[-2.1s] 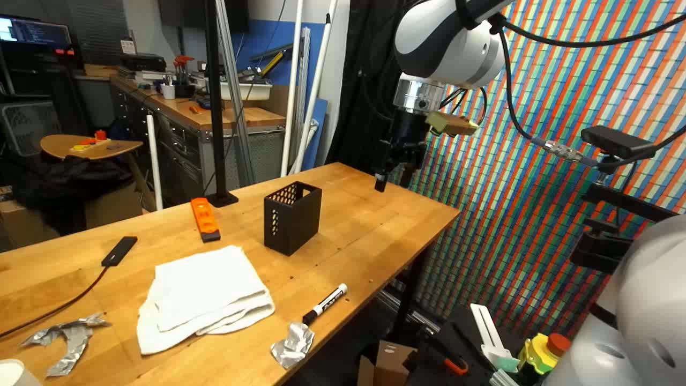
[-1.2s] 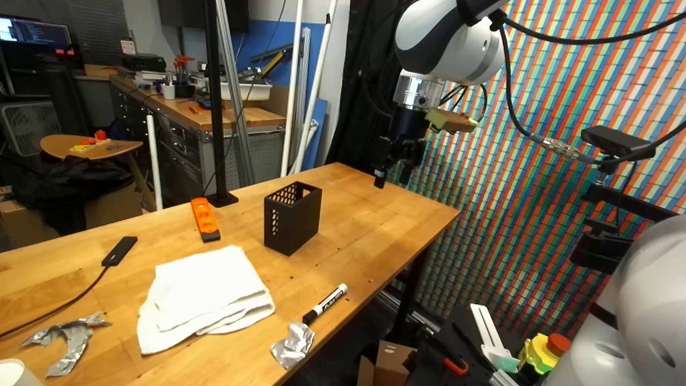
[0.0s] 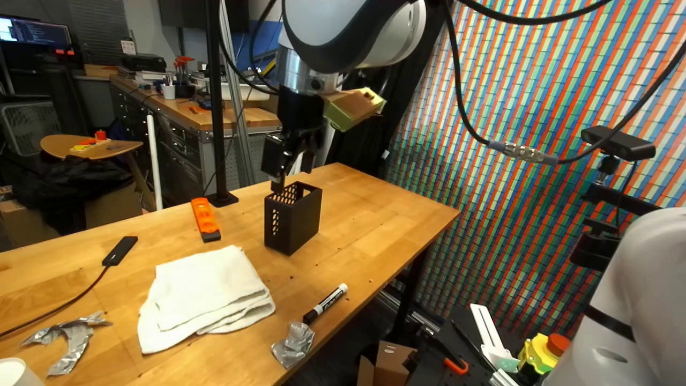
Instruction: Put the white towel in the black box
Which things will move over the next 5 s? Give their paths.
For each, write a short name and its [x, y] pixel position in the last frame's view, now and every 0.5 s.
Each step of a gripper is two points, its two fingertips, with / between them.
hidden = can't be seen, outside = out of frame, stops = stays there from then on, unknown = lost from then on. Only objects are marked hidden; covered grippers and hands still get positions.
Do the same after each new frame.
white towel: [204, 297] [204, 297] [204, 297] [205, 297] [206, 297] [211, 293] [232, 272] [269, 207] [294, 174] [285, 192] [286, 205]
gripper: [305, 170]/[279, 190] [253, 165]/[225, 186] [235, 201]/[210, 224] [233, 242]/[209, 268] [234, 270]/[212, 295] [229, 281]/[219, 291] [232, 253]/[232, 253] [270, 186]/[270, 186] [296, 154]/[296, 154] [286, 170]/[286, 170] [292, 193]/[292, 193]

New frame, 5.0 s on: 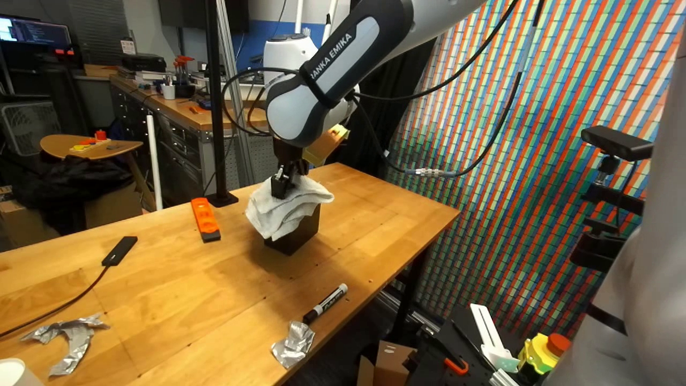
gripper: [292, 193]/[292, 193] [290, 205]/[290, 205] [292, 211]/[290, 213] [301, 184]/[287, 190] [307, 159]/[290, 166] [291, 178]/[285, 181] [285, 186]/[285, 187] [285, 198]/[285, 198] [285, 226]/[285, 226] [283, 238]/[282, 238] [292, 219]/[291, 219]

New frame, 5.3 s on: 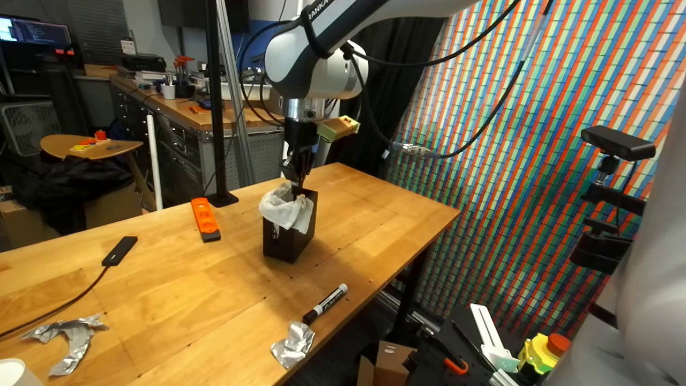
gripper: [298, 194]/[298, 194] [295, 200]/[294, 201] [286, 214]/[286, 214] [284, 217]/[284, 218] [289, 213]/[288, 214] [290, 208]/[290, 208] [290, 204]/[290, 204] [288, 202]/[288, 202] [288, 206]/[288, 206] [292, 217]/[292, 217] [286, 225]/[286, 226]

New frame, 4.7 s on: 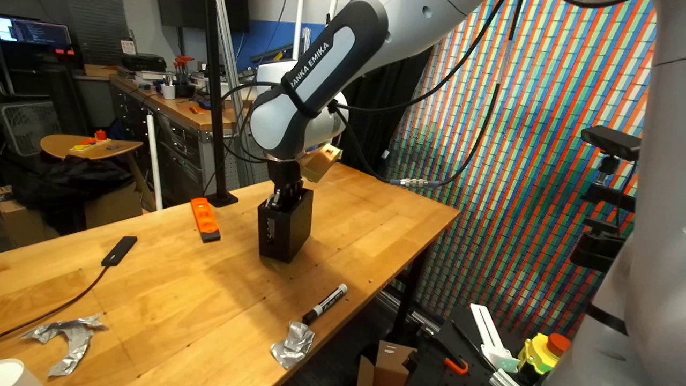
white towel: [284, 219] [280, 220] [280, 214] [280, 214] [280, 215] [280, 216] [277, 219] [274, 223] [271, 224] stops
black perforated box: [285, 223] [281, 226] [281, 224] [281, 224] [281, 224] [281, 224] [278, 224] [276, 224] [272, 225] stops
gripper: [290, 222]/[290, 222] [287, 224]/[286, 224] [292, 192]/[292, 192] [281, 180]/[281, 180] [272, 188]/[272, 188] [276, 197]/[275, 197] [275, 209]/[275, 210] [275, 221]/[275, 221] [263, 229]/[263, 229] [266, 214]/[266, 214] [275, 184]/[275, 184]

